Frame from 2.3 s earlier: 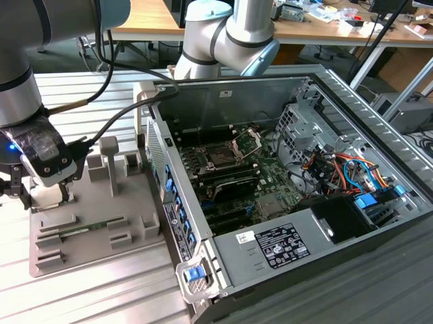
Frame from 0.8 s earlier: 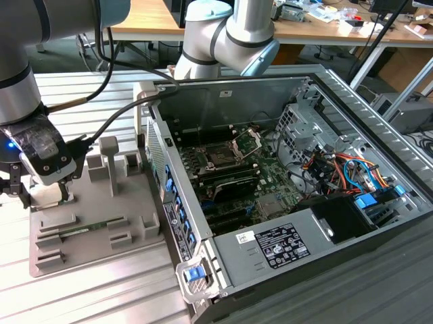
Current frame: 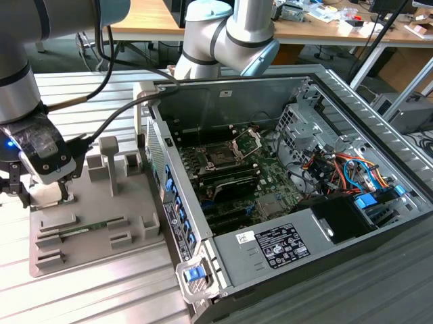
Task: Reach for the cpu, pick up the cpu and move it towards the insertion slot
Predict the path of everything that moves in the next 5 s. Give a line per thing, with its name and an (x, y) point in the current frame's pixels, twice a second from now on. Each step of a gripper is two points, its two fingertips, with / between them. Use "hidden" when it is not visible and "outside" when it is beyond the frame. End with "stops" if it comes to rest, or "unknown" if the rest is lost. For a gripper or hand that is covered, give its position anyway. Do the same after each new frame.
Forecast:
silver square CPU: (45, 194) (45, 194) (45, 193) (45, 192) (44, 191) (44, 191) (44, 190) (44, 188) (43, 187) stops
gripper: (61, 192)/(28, 199) (61, 191)/(28, 199) (61, 191)/(28, 198) (60, 190)/(27, 198) (60, 190)/(27, 197) (60, 189)/(27, 197) (60, 188)/(26, 196) (60, 186)/(26, 193) (59, 183)/(26, 190) stops

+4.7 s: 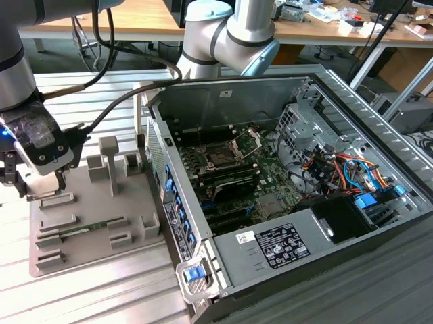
silver square CPU: (42, 185) (42, 184) (41, 183) (41, 182) (41, 182) (40, 180) (40, 179) (39, 178) (38, 177) stops
gripper: (58, 181)/(25, 188) (58, 180)/(24, 188) (58, 180)/(24, 187) (57, 179)/(23, 186) (57, 178)/(23, 185) (57, 177)/(22, 184) (56, 176)/(22, 183) (56, 175)/(21, 182) (56, 174)/(21, 181) stops

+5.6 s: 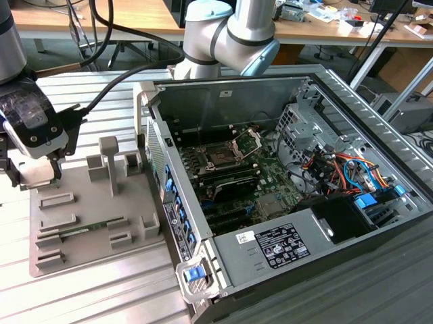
silver square CPU: (37, 173) (36, 173) (36, 172) (35, 171) (35, 169) (34, 169) (33, 168) (33, 167) (32, 165) stops
gripper: (54, 170)/(19, 177) (54, 169)/(18, 176) (53, 168)/(18, 175) (53, 167)/(17, 174) (53, 166)/(16, 173) (52, 165)/(16, 172) (52, 165)/(15, 172) (52, 163)/(15, 170) (51, 161)/(14, 168) stops

